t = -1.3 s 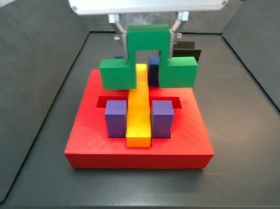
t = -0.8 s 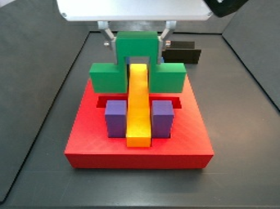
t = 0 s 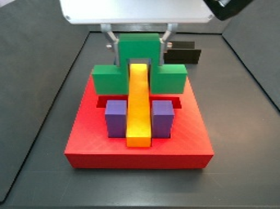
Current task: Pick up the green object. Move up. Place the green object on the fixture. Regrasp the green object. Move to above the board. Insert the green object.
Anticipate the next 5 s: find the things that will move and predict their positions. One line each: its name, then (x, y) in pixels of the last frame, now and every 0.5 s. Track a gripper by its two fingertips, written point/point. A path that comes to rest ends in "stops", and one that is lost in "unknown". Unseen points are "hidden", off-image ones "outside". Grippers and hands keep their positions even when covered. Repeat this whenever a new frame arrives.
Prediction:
green arch-shaped block: (140, 66) (139, 73) (139, 78) (136, 81) (138, 80) (141, 77) (141, 75) (140, 74) (139, 75) (137, 78) (136, 79)
gripper: (149, 62)/(127, 63) (148, 70)/(127, 70) (149, 75)/(127, 76) (146, 80)/(123, 81) (147, 76)/(124, 78) (150, 74)/(128, 75) (151, 73)/(129, 73) (150, 70)/(129, 70) (149, 72)/(128, 72) (147, 75)/(126, 76) (146, 77)/(126, 78)

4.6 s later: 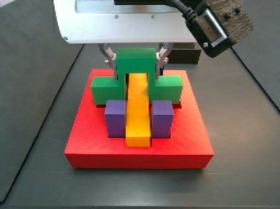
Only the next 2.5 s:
green arch-shaped block: (136, 78) (136, 79) (136, 81) (140, 86) (141, 93) (141, 97)
gripper: (146, 76)/(126, 76) (146, 77)/(126, 78) (147, 79)/(126, 79) (150, 85)/(130, 84) (150, 94)/(131, 93) (150, 97)/(131, 97)

